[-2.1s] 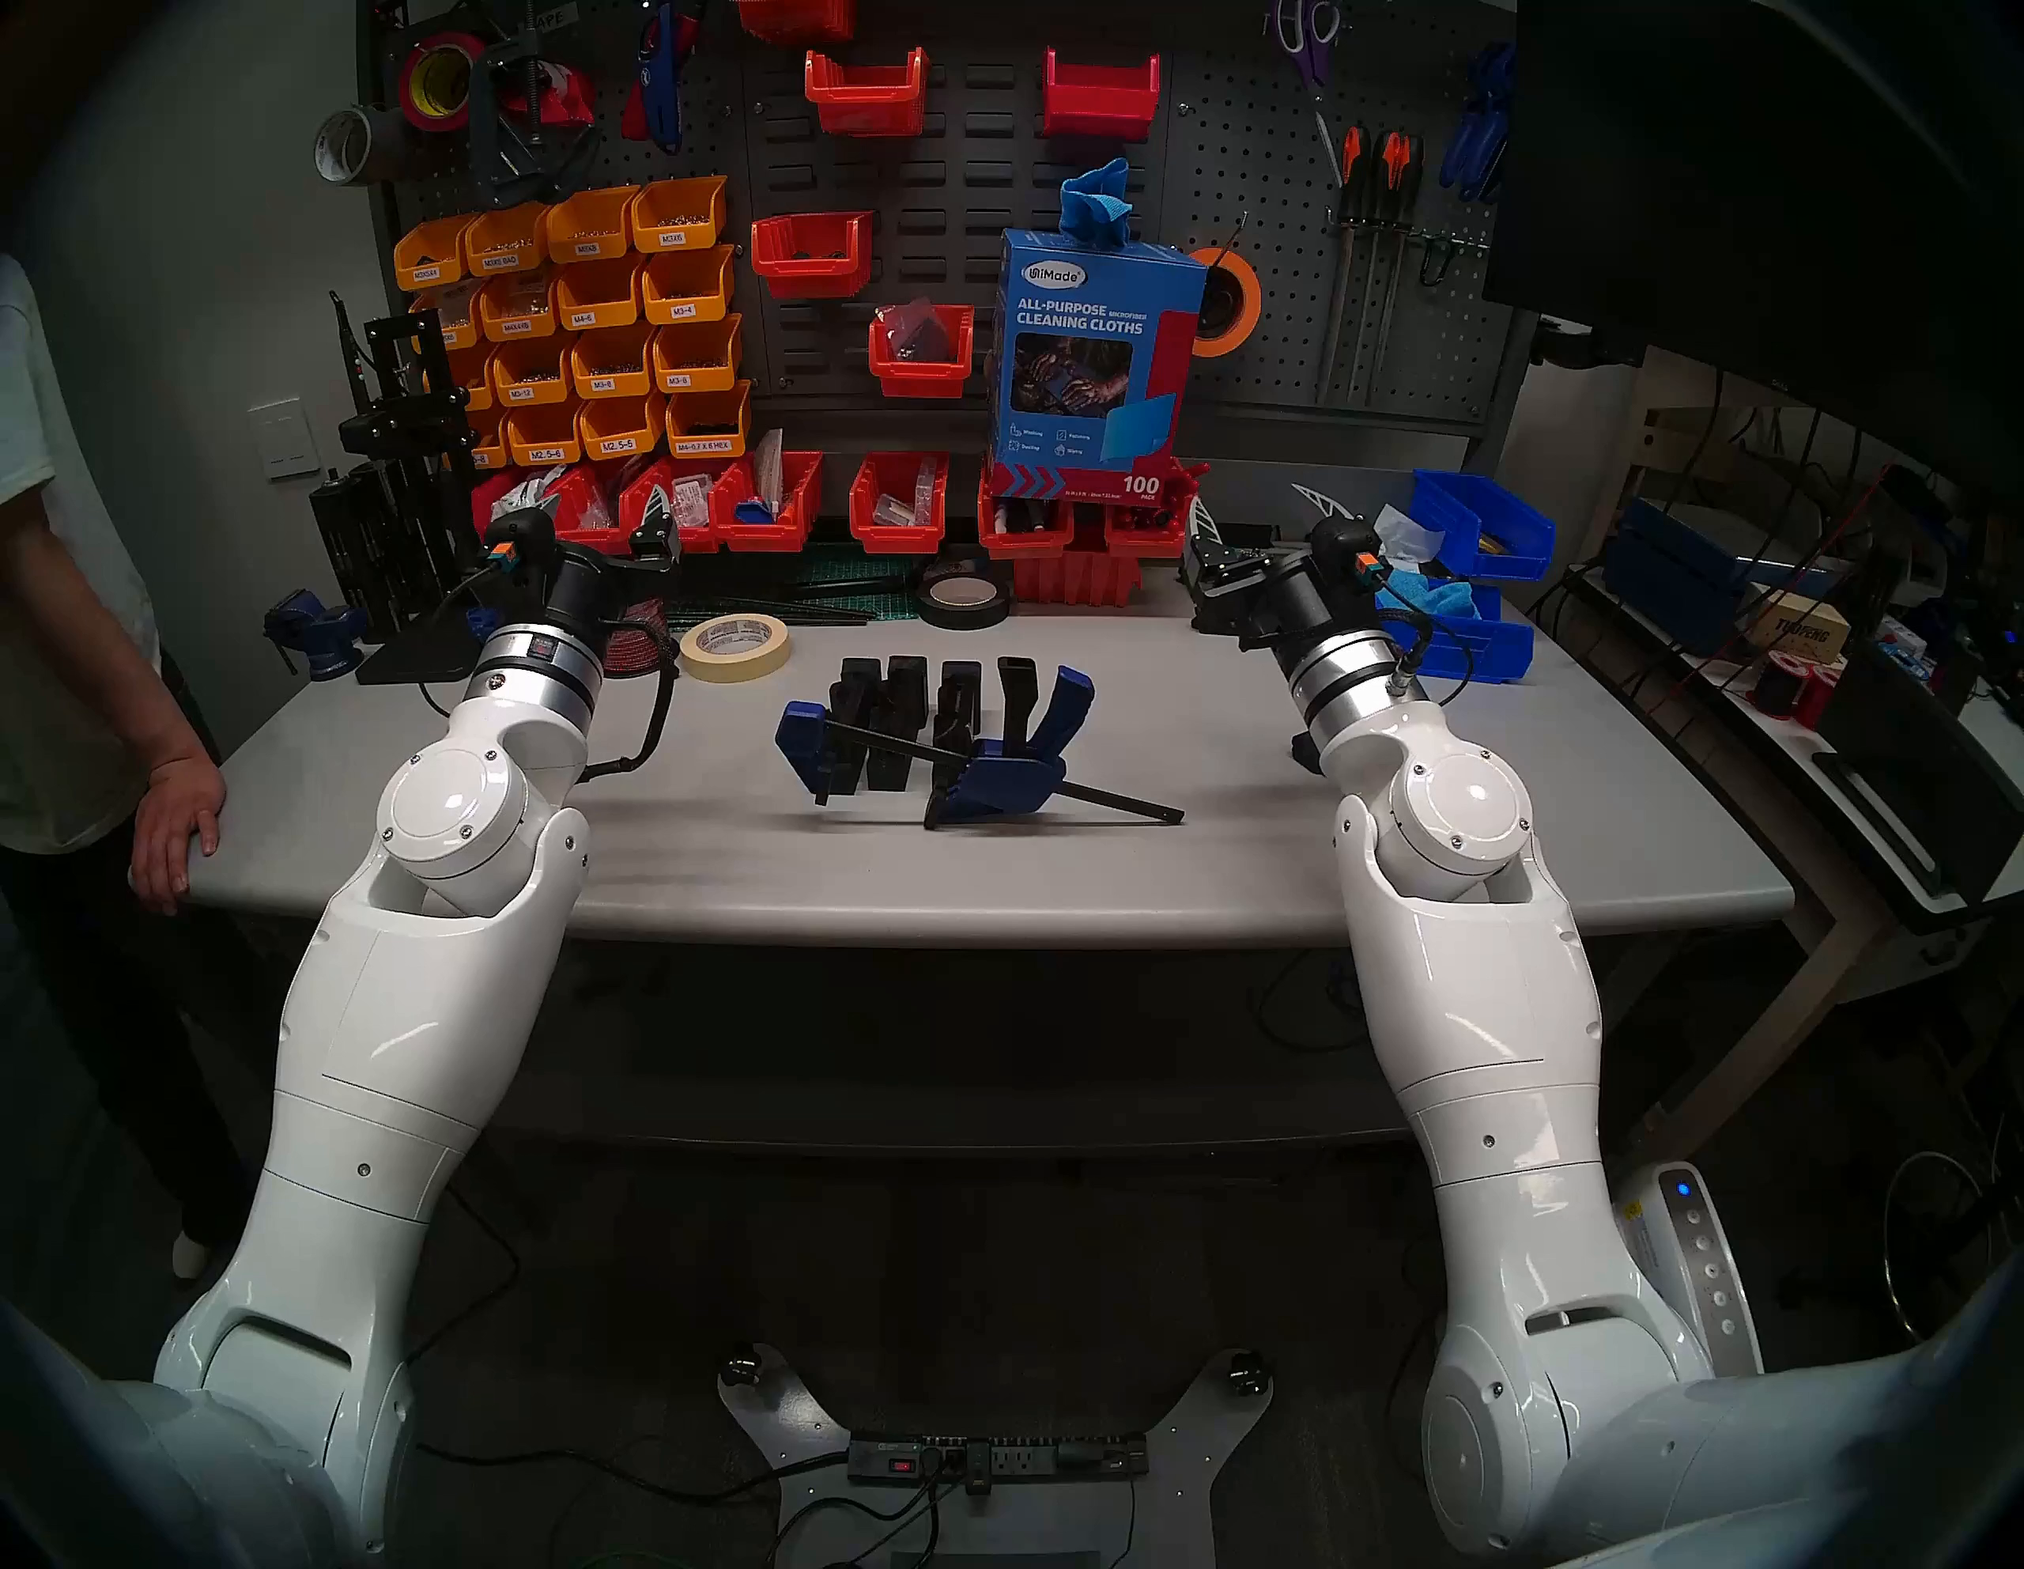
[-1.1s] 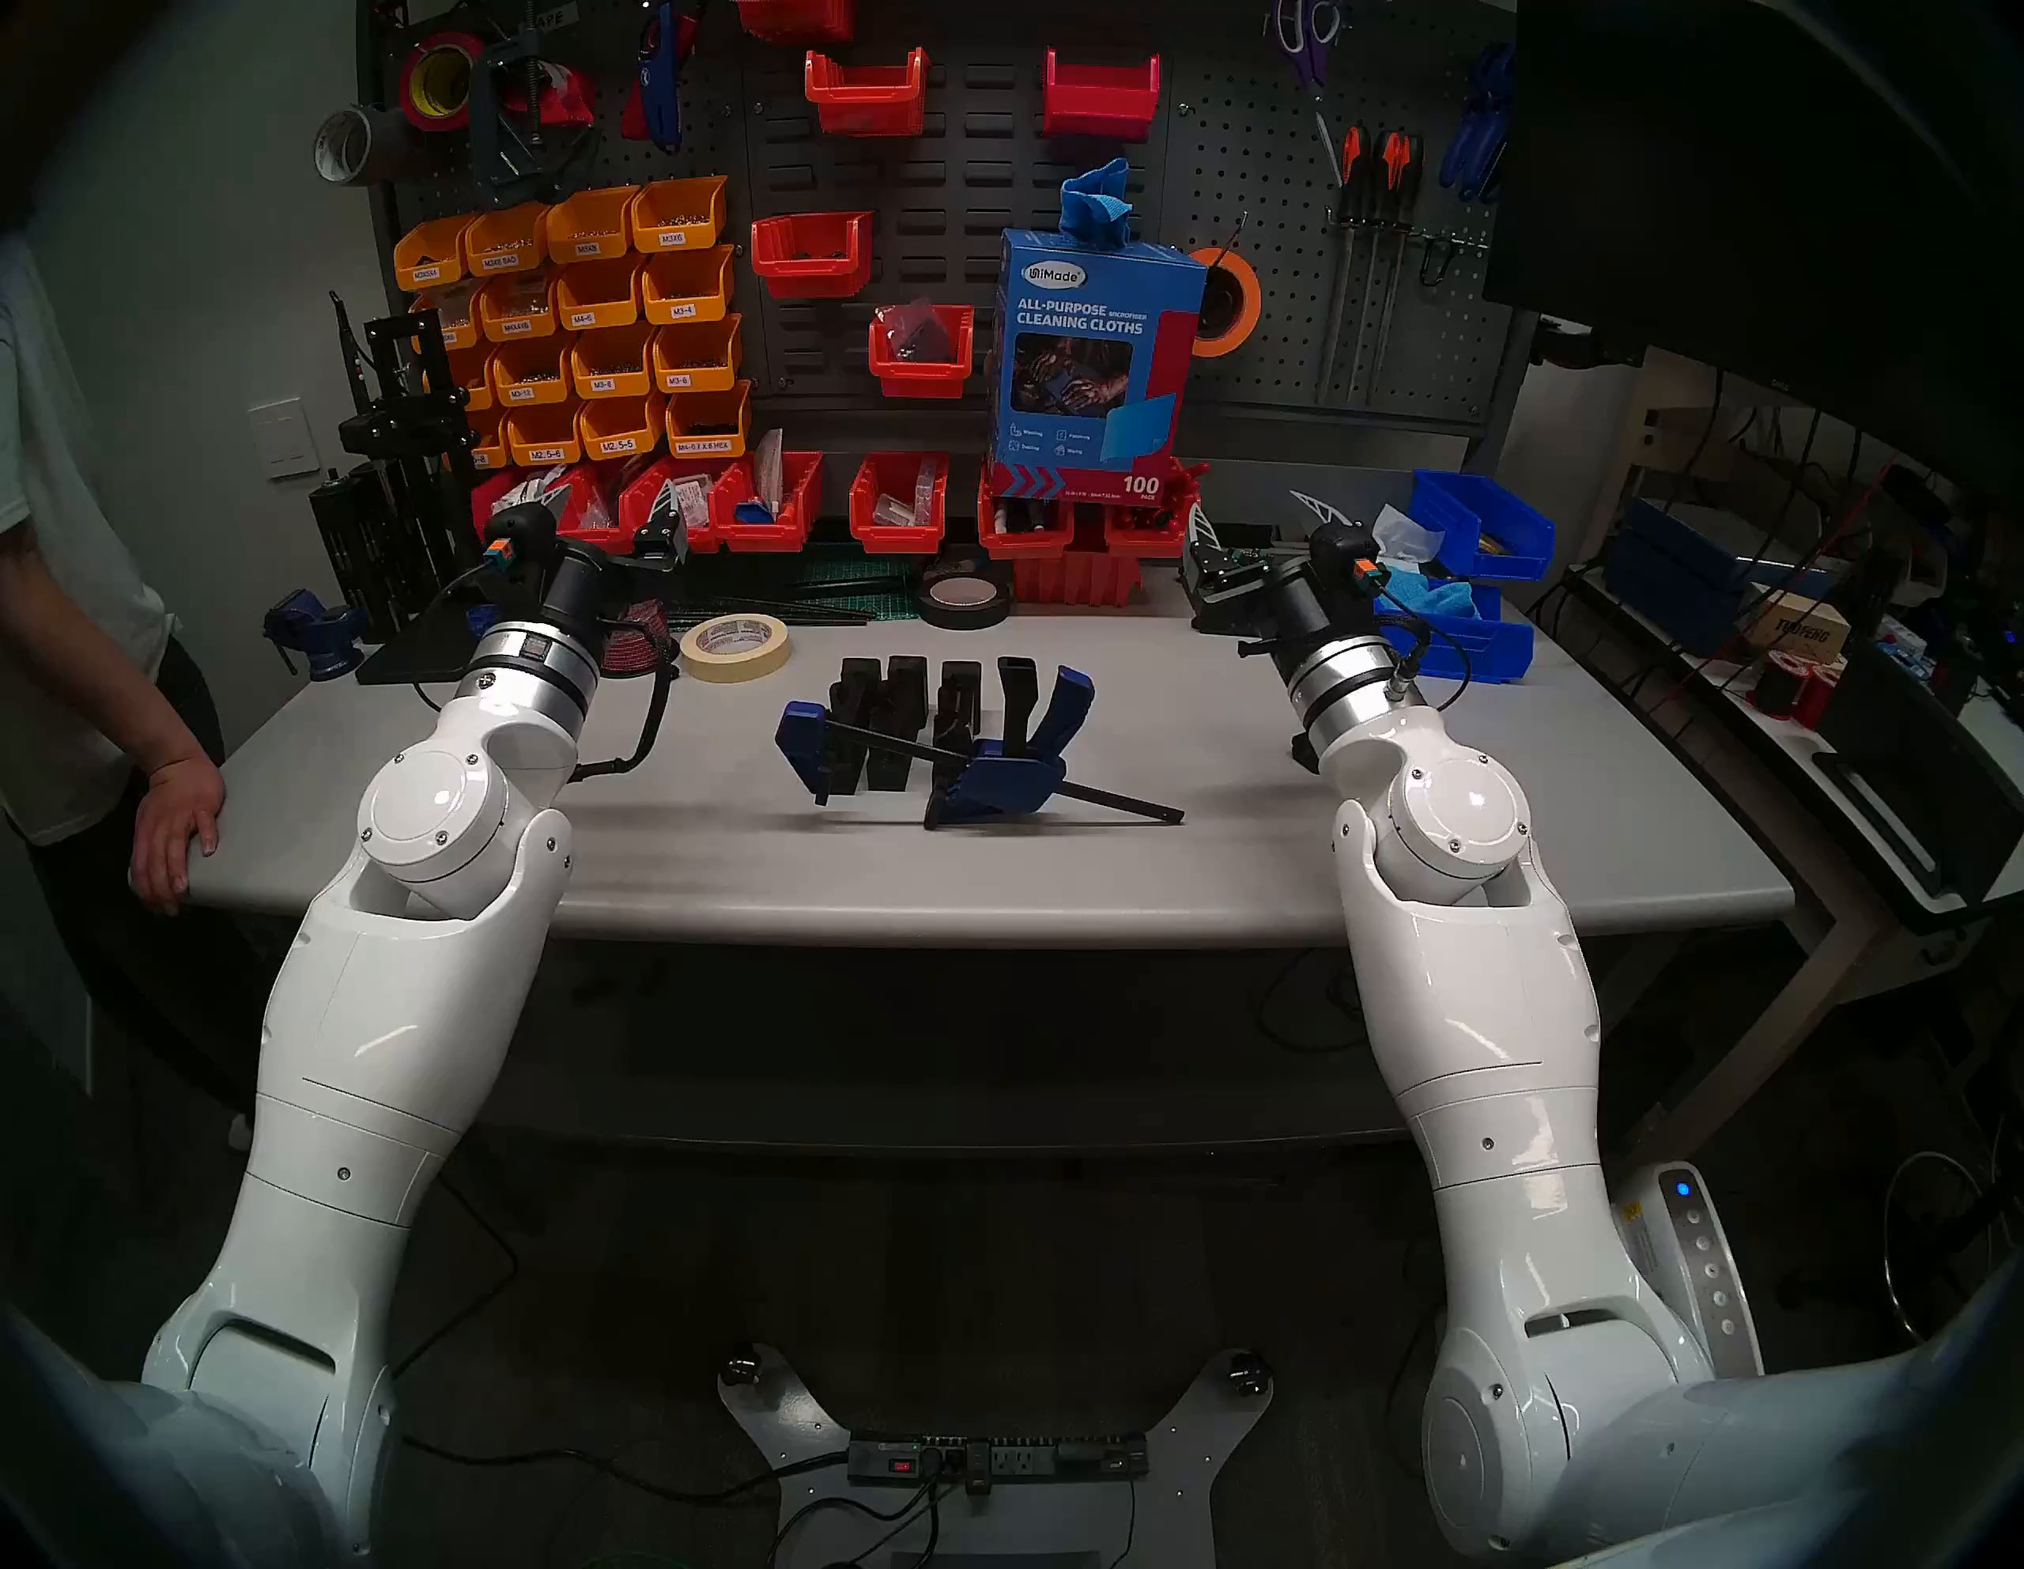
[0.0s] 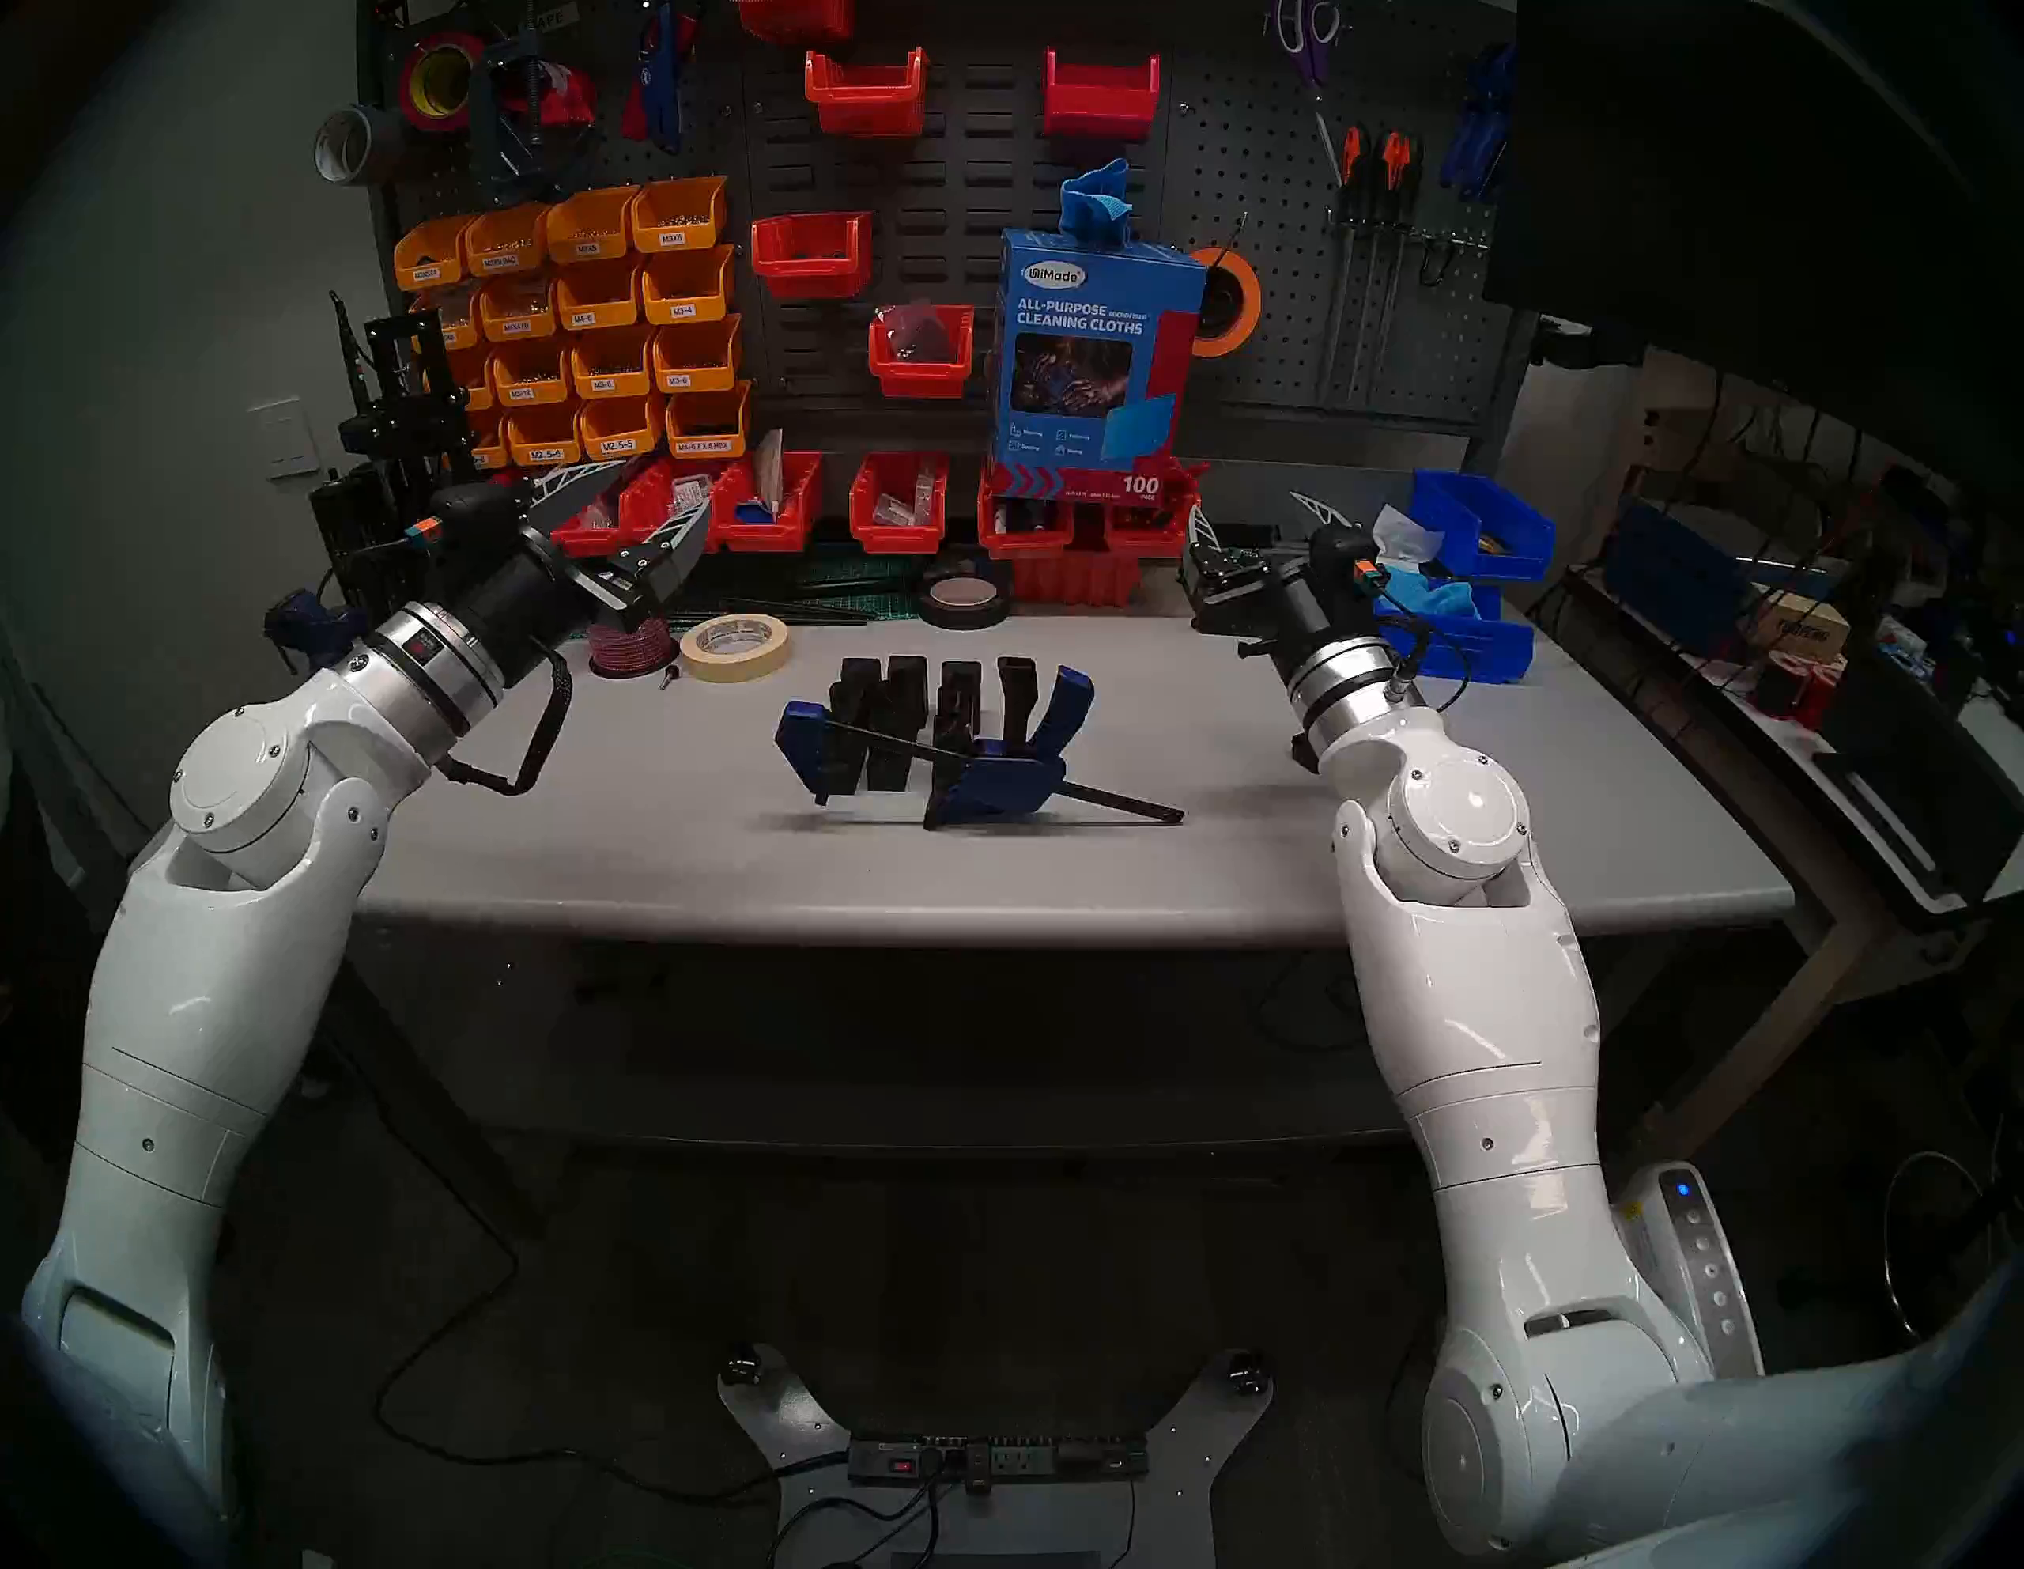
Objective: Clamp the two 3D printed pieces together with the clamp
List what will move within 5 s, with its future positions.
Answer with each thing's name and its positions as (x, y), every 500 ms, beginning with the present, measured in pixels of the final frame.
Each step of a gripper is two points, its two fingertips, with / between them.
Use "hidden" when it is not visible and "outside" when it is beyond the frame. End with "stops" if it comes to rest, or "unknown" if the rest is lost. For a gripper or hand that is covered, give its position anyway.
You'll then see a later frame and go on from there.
robot's left gripper: (579, 493)/(662, 533) (600, 563)/(662, 615) (646, 607)/(689, 666) (660, 623)/(688, 681) (700, 638)/(722, 696) (733, 662)/(746, 723) (742, 681)/(754, 743) (754, 705)/(764, 768) (754, 715)/(766, 777) (753, 705)/(768, 767) (758, 731)/(761, 740)

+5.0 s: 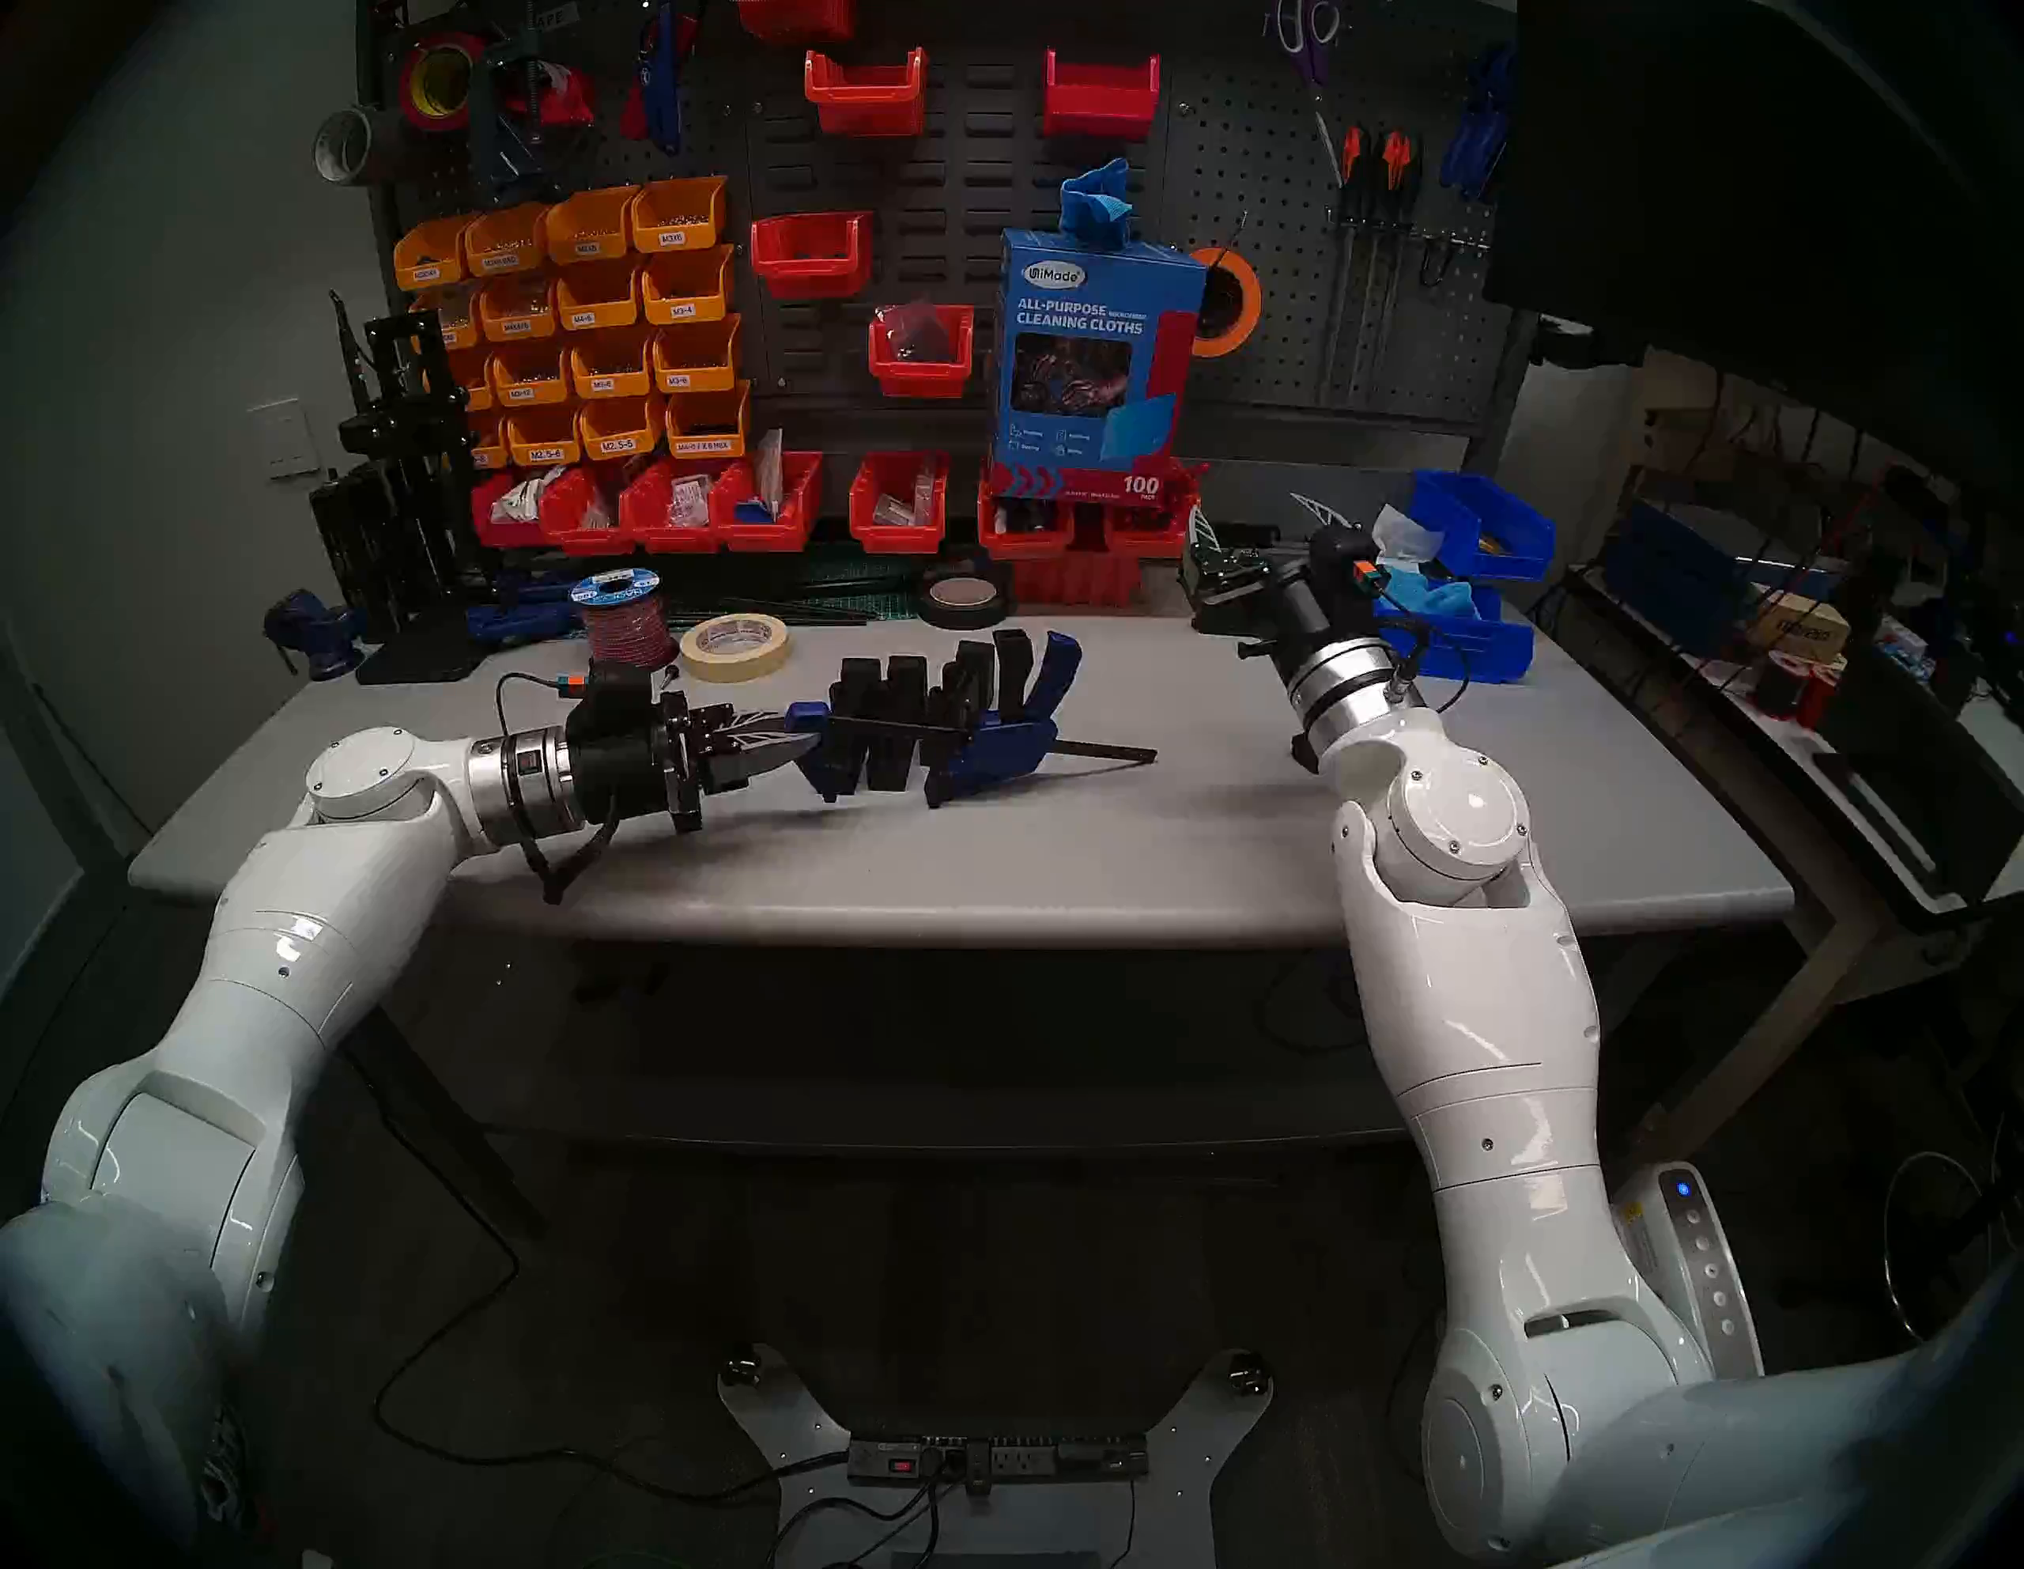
robot's right gripper: (1309, 529)/(1216, 541) (1309, 529)/(1216, 541) (1309, 529)/(1216, 541) (1309, 529)/(1216, 541) (1308, 529)/(1216, 541) (1293, 507)/(1199, 519) (1260, 478)/(1164, 493) (1181, 481)/(1082, 505) (1128, 508)/(1024, 535) (1098, 538)/(987, 564) (1088, 571)/(975, 598)

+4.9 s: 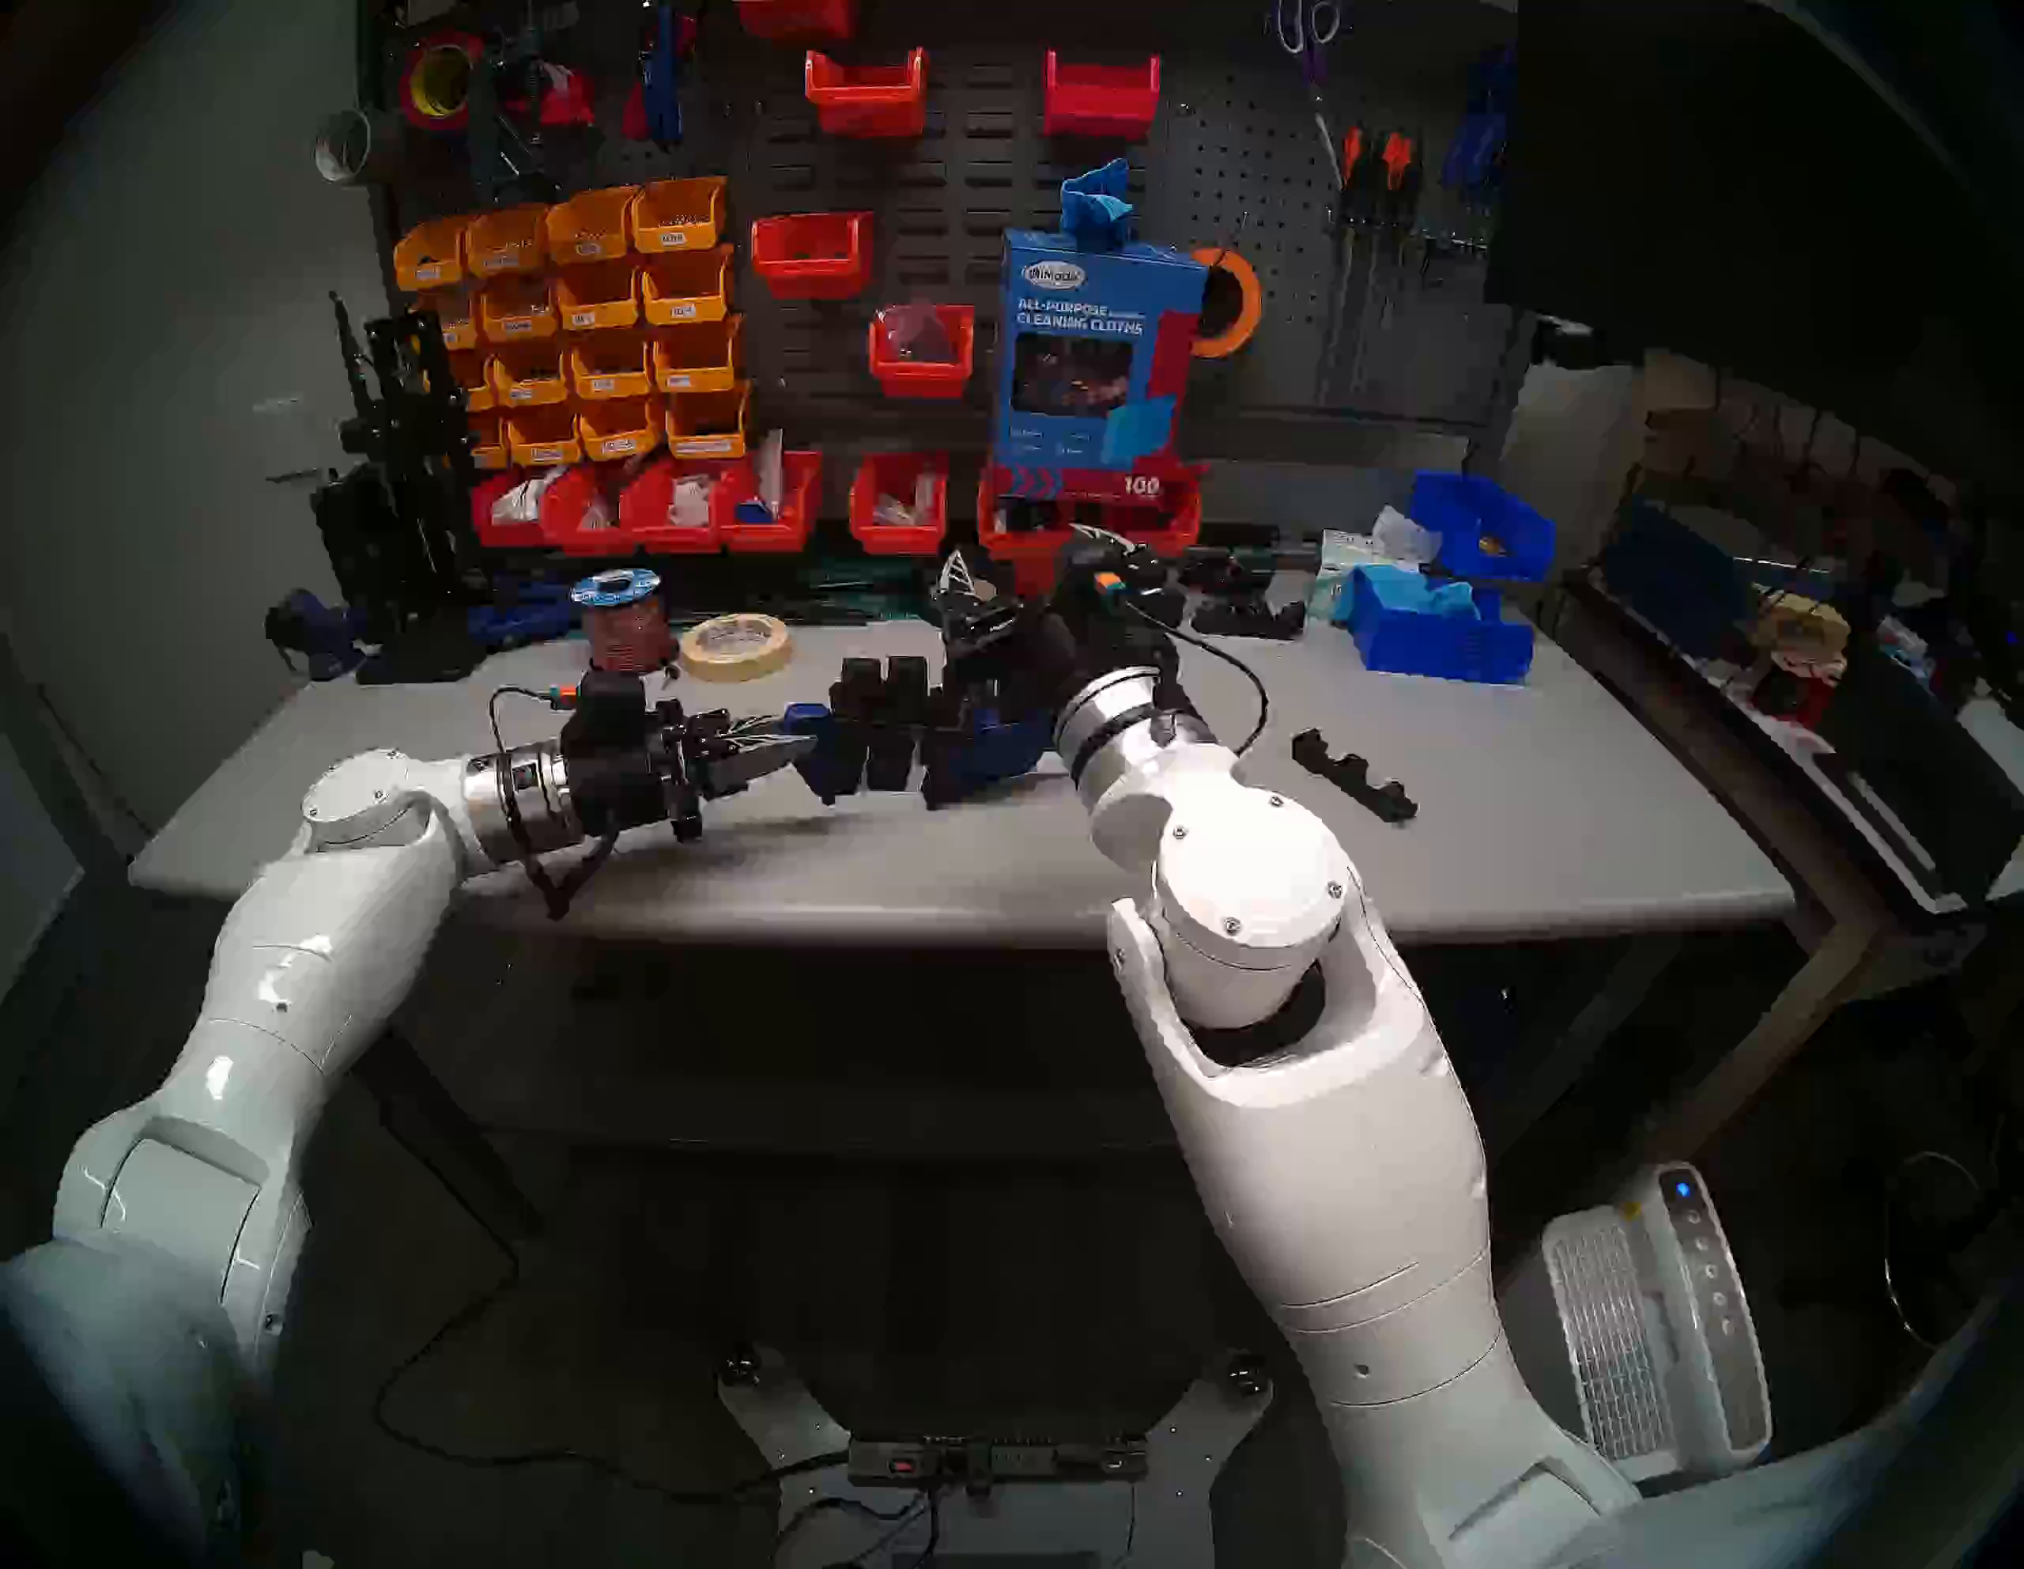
robot's right gripper: (1091, 563)/(977, 589) (1075, 595)/(963, 623) (1090, 605)/(978, 628) (1103, 630)/(994, 643) (1106, 643)/(999, 646) (1079, 647)/(975, 651) (1070, 641)/(966, 654) (1071, 636)/(967, 651) (1050, 645)/(945, 662) (1067, 666)/(960, 681) (1062, 681)/(955, 696)

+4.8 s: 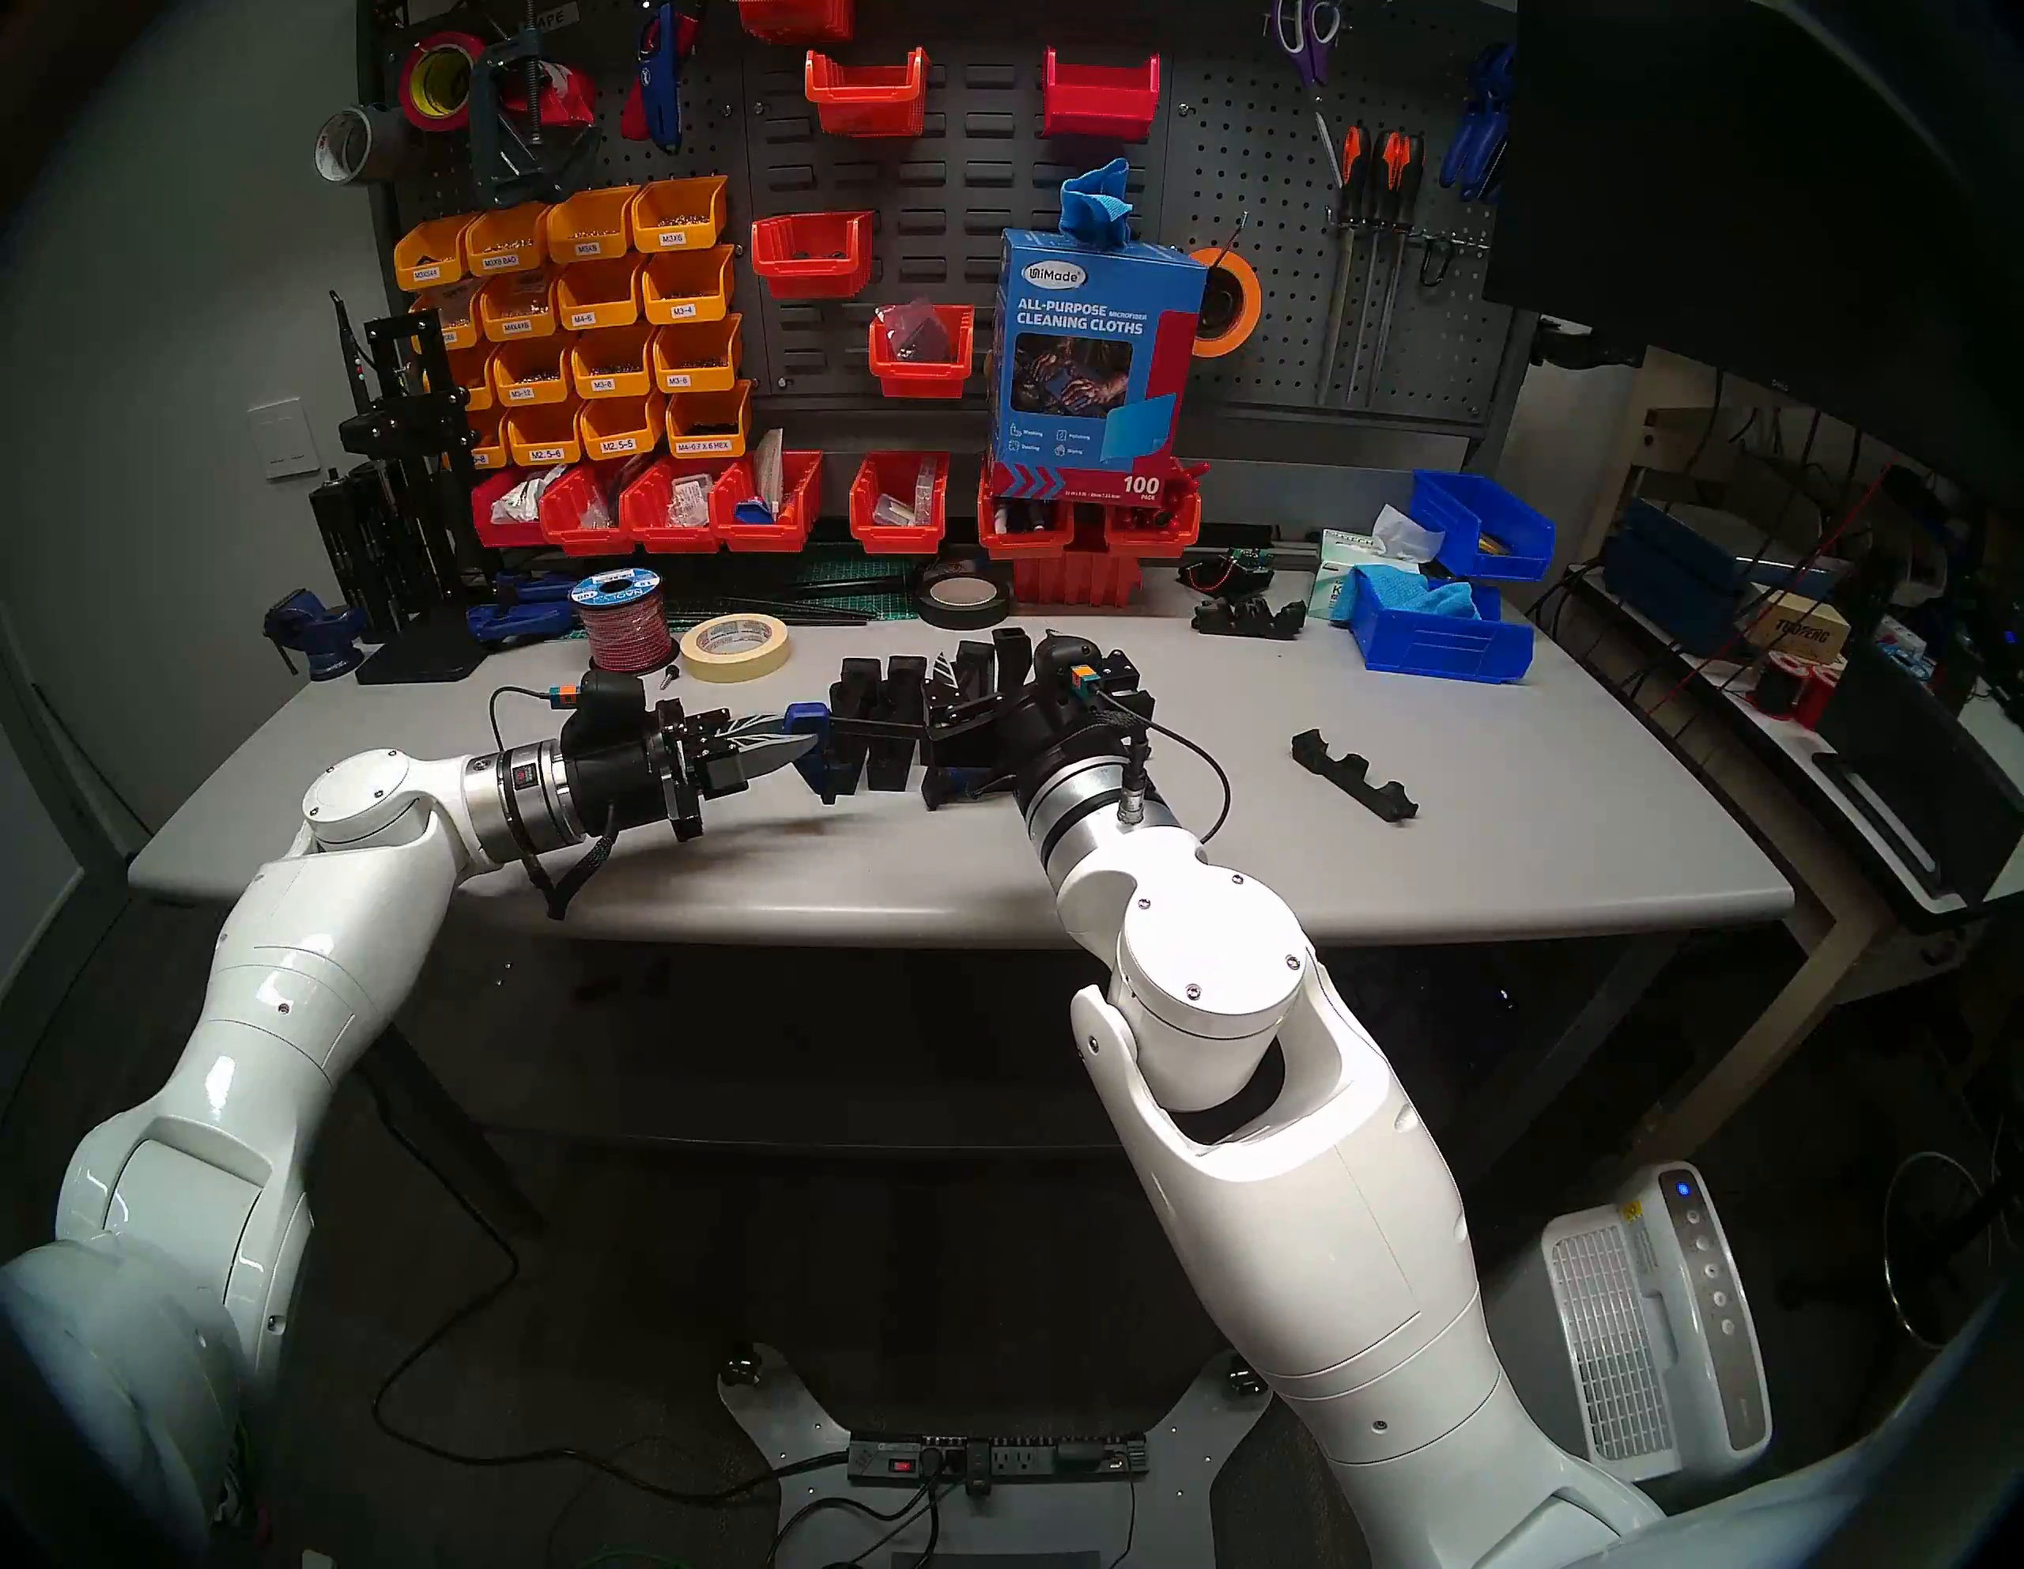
robot's right gripper: (1066, 667)/(959, 683) (1062, 690)/(956, 705) (1051, 732)/(944, 746) (1044, 762)/(938, 774) (1059, 751)/(951, 759) (1083, 731)/(975, 734) (1079, 712)/(975, 714) (1066, 718)/(964, 720) (1071, 728)/(970, 729) stops

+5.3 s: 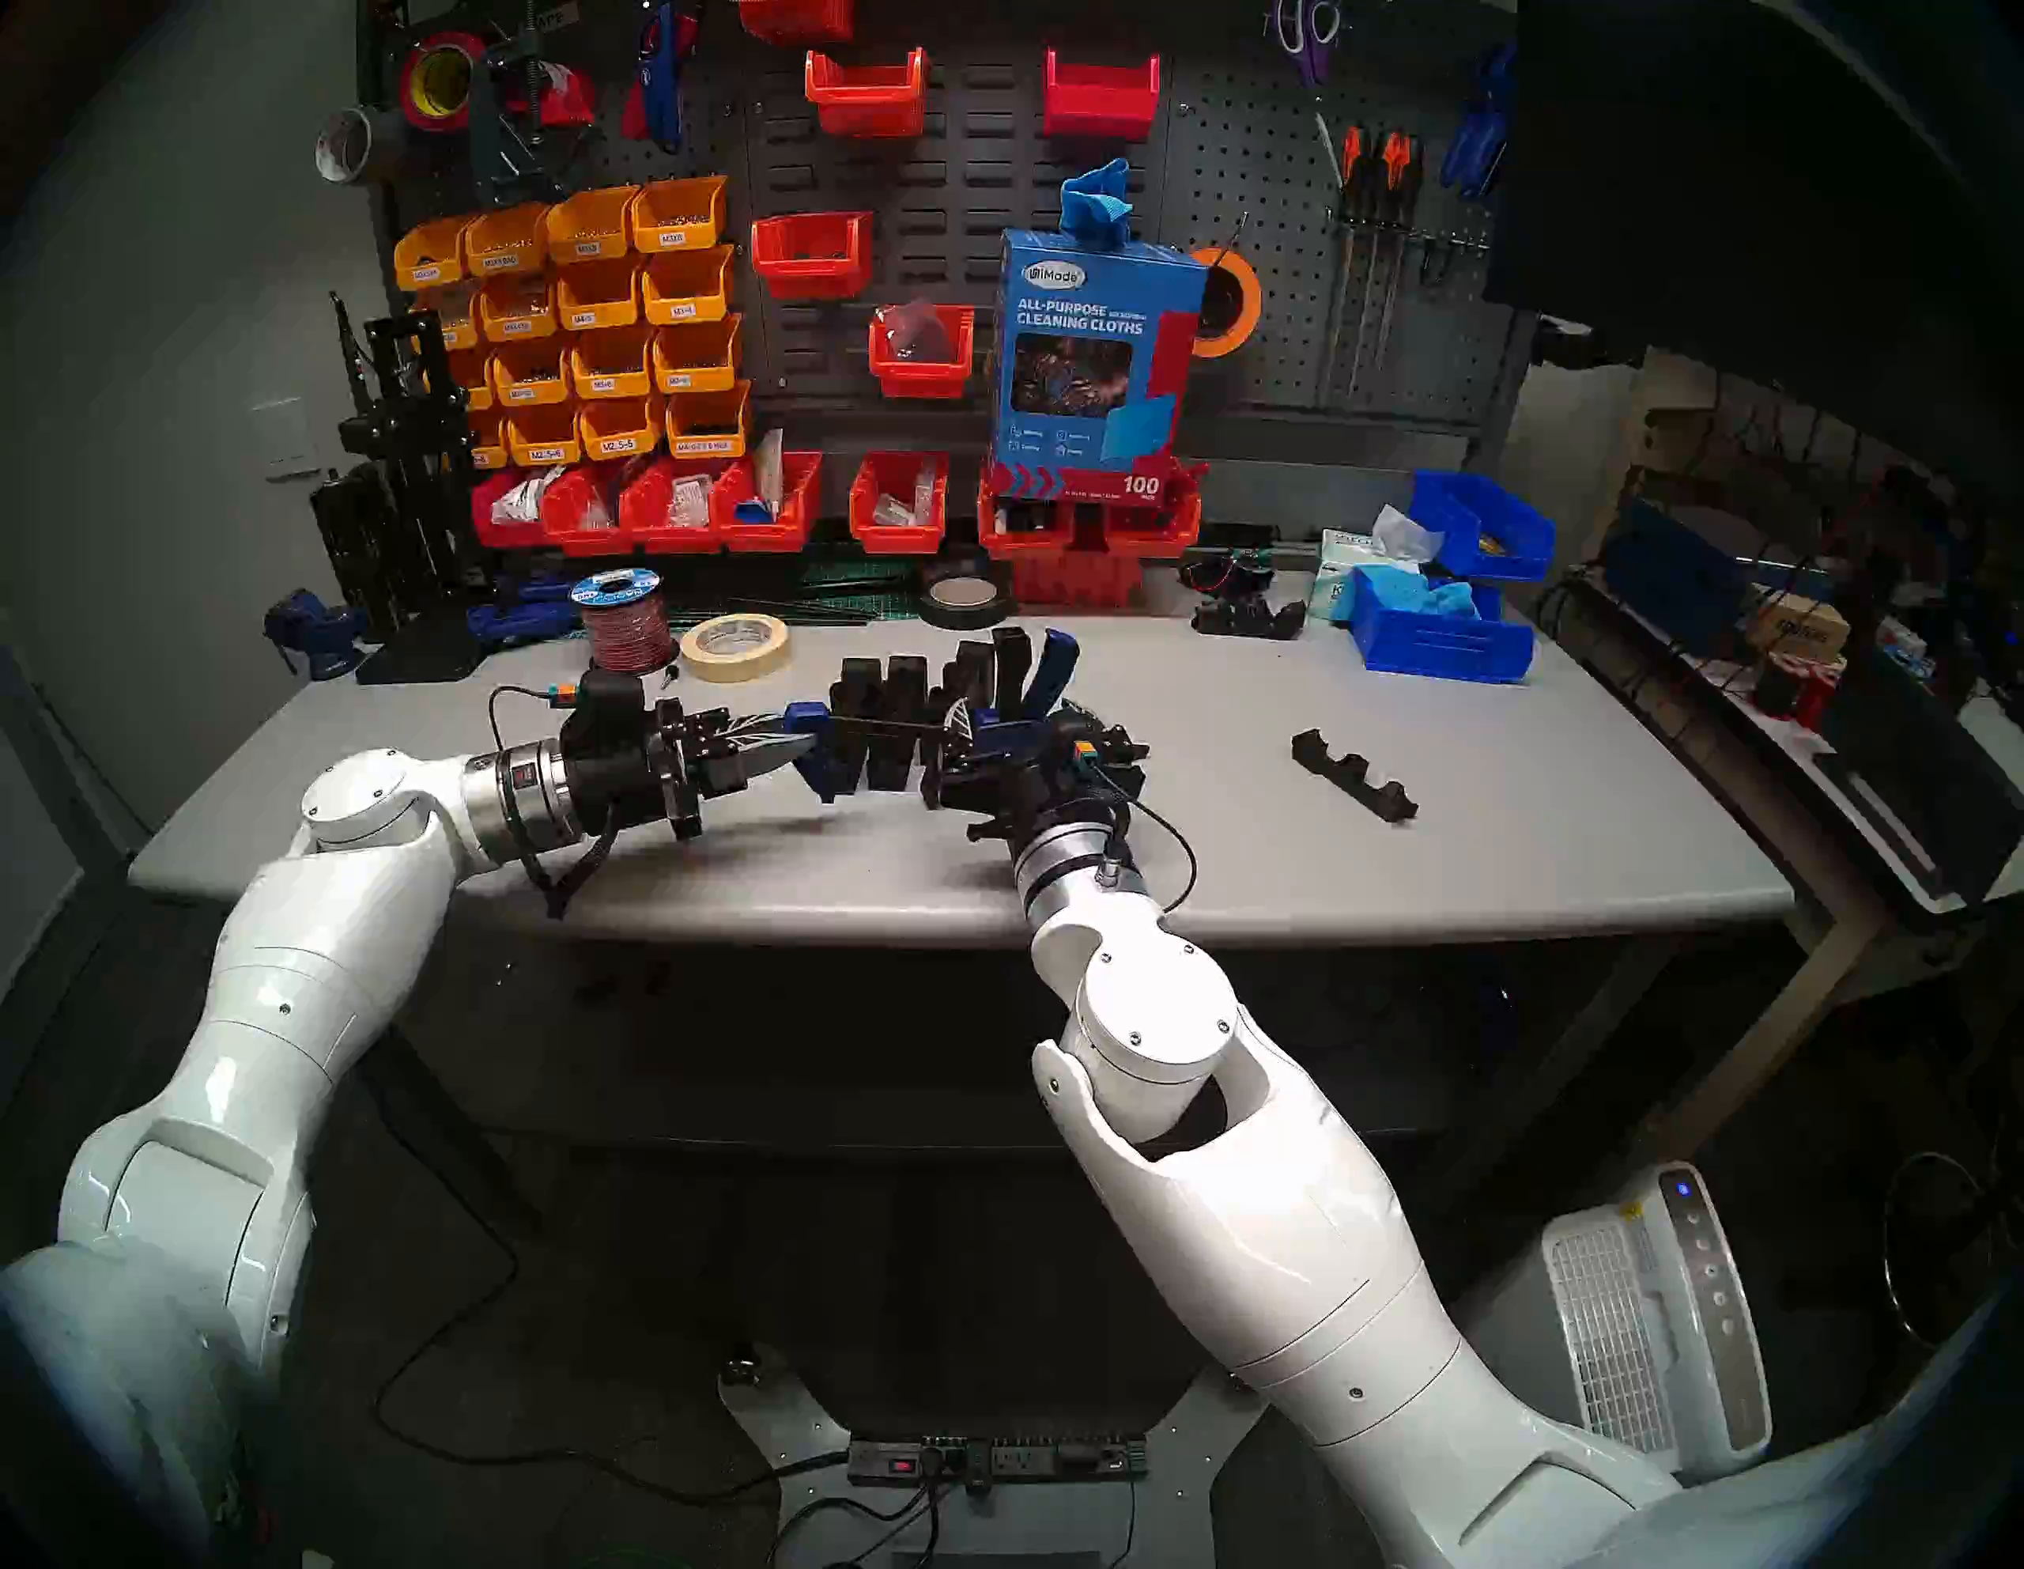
robot's right gripper: (1072, 732)/(973, 733) (1071, 723)/(974, 725) (1066, 712)/(972, 716) (1060, 700)/(967, 707) (1059, 698)/(967, 704) (1043, 702)/(999, 705) (1054, 709)/(1009, 712) (1061, 712)/(1016, 715) (1066, 712)/(1021, 715) (1077, 710)/(1032, 714) (1084, 710)/(1039, 714)

